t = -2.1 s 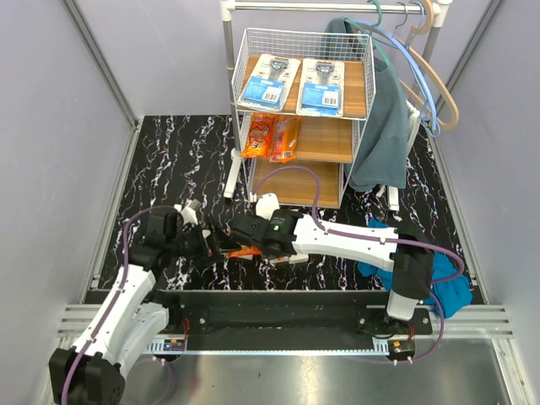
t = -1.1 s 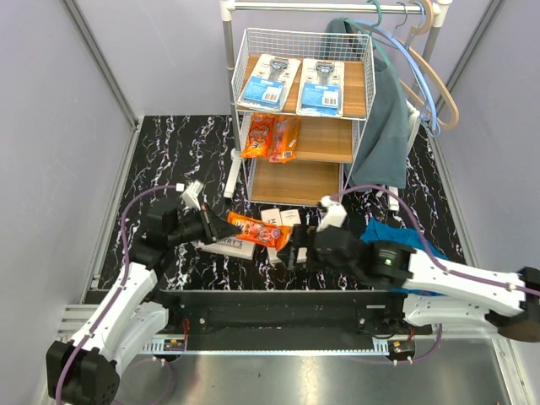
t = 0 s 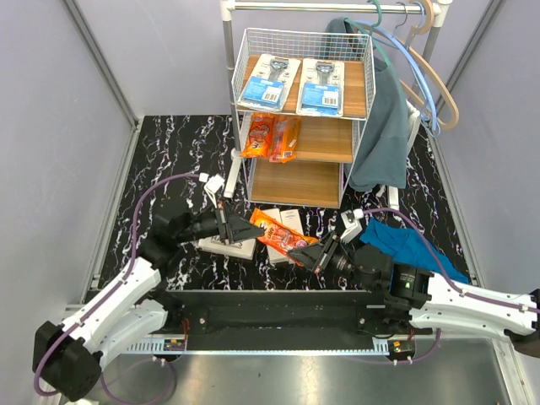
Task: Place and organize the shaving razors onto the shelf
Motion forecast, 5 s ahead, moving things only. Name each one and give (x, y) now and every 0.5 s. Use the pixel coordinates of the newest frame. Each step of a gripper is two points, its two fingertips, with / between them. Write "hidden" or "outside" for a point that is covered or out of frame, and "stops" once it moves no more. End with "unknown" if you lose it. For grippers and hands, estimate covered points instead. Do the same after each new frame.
orange razor pack: (283, 236) (285, 235) (268, 199) (290, 168) (306, 151) (316, 138) stops
robot's left gripper: (263, 230)/(263, 230) (231, 220)/(252, 217) (199, 237)/(225, 229) (199, 240)/(225, 233) (200, 244)/(226, 237) (202, 246)/(227, 238) (202, 246)/(228, 239) (204, 248)/(229, 240) (205, 249)/(230, 241) (206, 249)/(230, 242) (208, 251)/(234, 242)
robot's right gripper: (290, 253)/(291, 253) (295, 253)/(295, 253) (280, 218)/(280, 218) (300, 184)/(300, 184) (319, 164)/(319, 165) (322, 146)/(322, 146) (315, 145)/(316, 145) (304, 134)/(313, 148) (297, 135)/(310, 156) (302, 151)/(319, 170) (277, 219)/(304, 228)

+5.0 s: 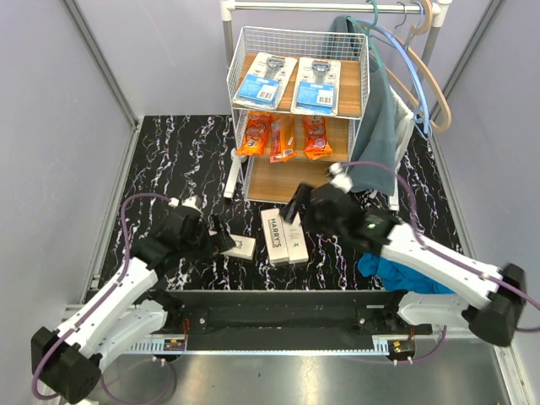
white Harry's razor box: (227, 246) (227, 246) (227, 245) (228, 243) (228, 242) (227, 244) (227, 246) (233, 244) (236, 236) (231, 230) (228, 230)
robot's left gripper: (208, 251)/(234, 243) (170, 230)/(189, 210) (174, 232)/(192, 213) (176, 233)/(194, 215) (179, 238)/(195, 218) (180, 235)/(193, 218) (191, 234)/(206, 218) (202, 238)/(218, 223) (205, 243)/(222, 229) (213, 233)/(224, 219) (220, 228)/(225, 218)
robot's right gripper: (281, 213)/(307, 222) (241, 250)/(267, 239) (220, 256)/(238, 237) (226, 252)/(242, 231) (229, 255)/(245, 234) (228, 255)/(240, 239) (229, 255)/(238, 245) (233, 252)/(244, 244) (233, 244)/(245, 236) (228, 238)/(241, 230) (225, 241)/(238, 234)

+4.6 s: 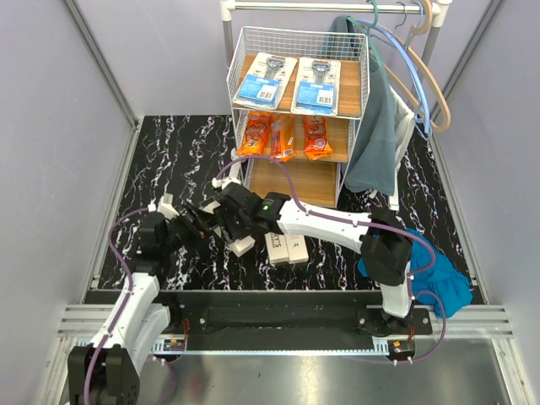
white Harry's razor box: (229, 229) (228, 231) (231, 234) (235, 231) (239, 226) (238, 226) (239, 228) (248, 221) (257, 200) (257, 191) (258, 182)
robot's left gripper: (214, 231)/(224, 217) (221, 225)/(224, 220) (225, 226)/(227, 222) (234, 211)/(236, 208) (240, 217)/(239, 212) (240, 216)/(239, 211) (240, 218)/(237, 208) (192, 212)/(211, 199) (181, 221)/(204, 208) stops
robot's right gripper: (226, 237)/(239, 230) (225, 241)/(237, 234) (221, 240)/(244, 228) (248, 237)/(270, 234) (245, 242)/(255, 243) (248, 248)/(252, 250) (248, 252)/(252, 254) (255, 244)/(260, 246) (260, 219)/(265, 222) (258, 208)/(262, 212) (259, 196)/(263, 200)

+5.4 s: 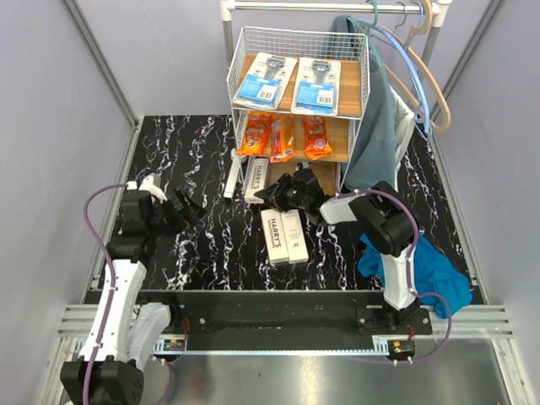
white Harry's razor box: (275, 237) (274, 237) (274, 237) (274, 237) (274, 237) (274, 237) (274, 237) (274, 237) (270, 236) (265, 238) (248, 228)
robot's left gripper: (183, 222)/(205, 210) (184, 222)/(207, 211) (187, 223)/(210, 211) (212, 231)/(234, 223) (247, 244)/(273, 240) (255, 242)/(281, 238) (258, 241)/(285, 237) (259, 236)/(285, 233) (262, 234)/(279, 233) (260, 236)/(274, 235) (246, 227)/(260, 224)
robot's right gripper: (258, 195)/(261, 199) (256, 189)/(266, 201) (258, 193)/(272, 207) (256, 198)/(271, 211) (288, 223)/(304, 236) (314, 236)/(329, 251) (314, 240)/(329, 254) (313, 242)/(329, 256) (313, 244)/(329, 258) (312, 248)/(327, 262) (290, 243)/(309, 254)

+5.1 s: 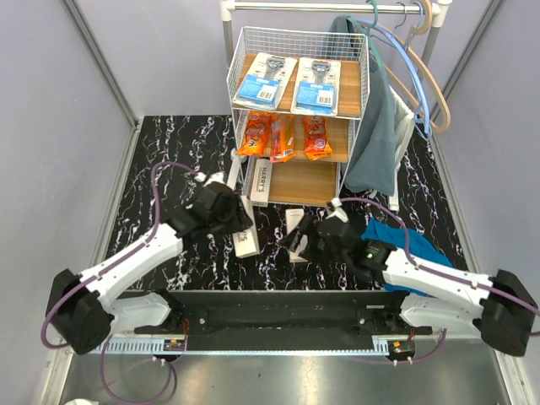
white Harry's razor box: (245, 226) (212, 223) (208, 227) (208, 221) (209, 221) (212, 224) (217, 228) (215, 229) (240, 232) (268, 221) (292, 205)
robot's left gripper: (236, 226)/(250, 221) (205, 224)/(217, 217) (205, 231)/(214, 220) (207, 227)/(213, 216) (207, 226)/(213, 215) (204, 233)/(216, 214) (175, 224)/(197, 207) (147, 222)/(176, 209) stops
robot's right gripper: (280, 242)/(299, 253) (226, 241)/(247, 246) (208, 242)/(227, 244) (211, 245)/(223, 246) (214, 245)/(223, 245) (218, 247)/(226, 247) (223, 250)/(231, 251) (221, 250)/(229, 251) (245, 258)/(252, 260) (282, 245)/(286, 248) (295, 231)/(301, 236)

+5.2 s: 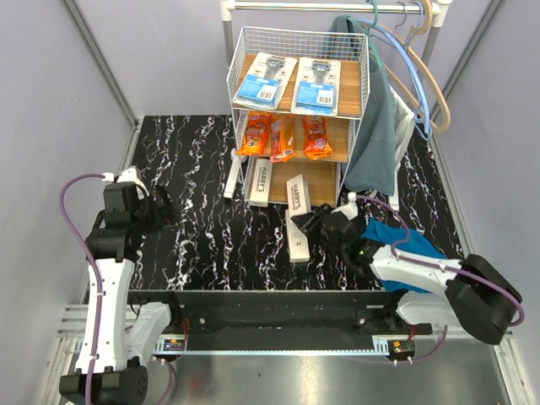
white Harry's razor box: (299, 200) (289, 186) (279, 180) stops
robot's left gripper: (149, 223)/(179, 210) (149, 223)/(179, 210) (149, 222)/(178, 210) (150, 222)/(179, 210) (151, 222)/(180, 210) (159, 222)/(187, 212) (198, 233)/(225, 226) (251, 237)/(280, 238) (274, 234)/(303, 236) (287, 243)/(314, 247) (291, 247)/(309, 250)
robot's right gripper: (294, 218)/(299, 224) (282, 199)/(287, 205) (273, 190)/(276, 196) (268, 189)/(274, 201) (269, 189)/(281, 208) (271, 191)/(286, 208) (294, 201)/(311, 216) (334, 220)/(352, 235) (342, 228)/(360, 244) (349, 236)/(366, 252) (350, 238)/(367, 255)

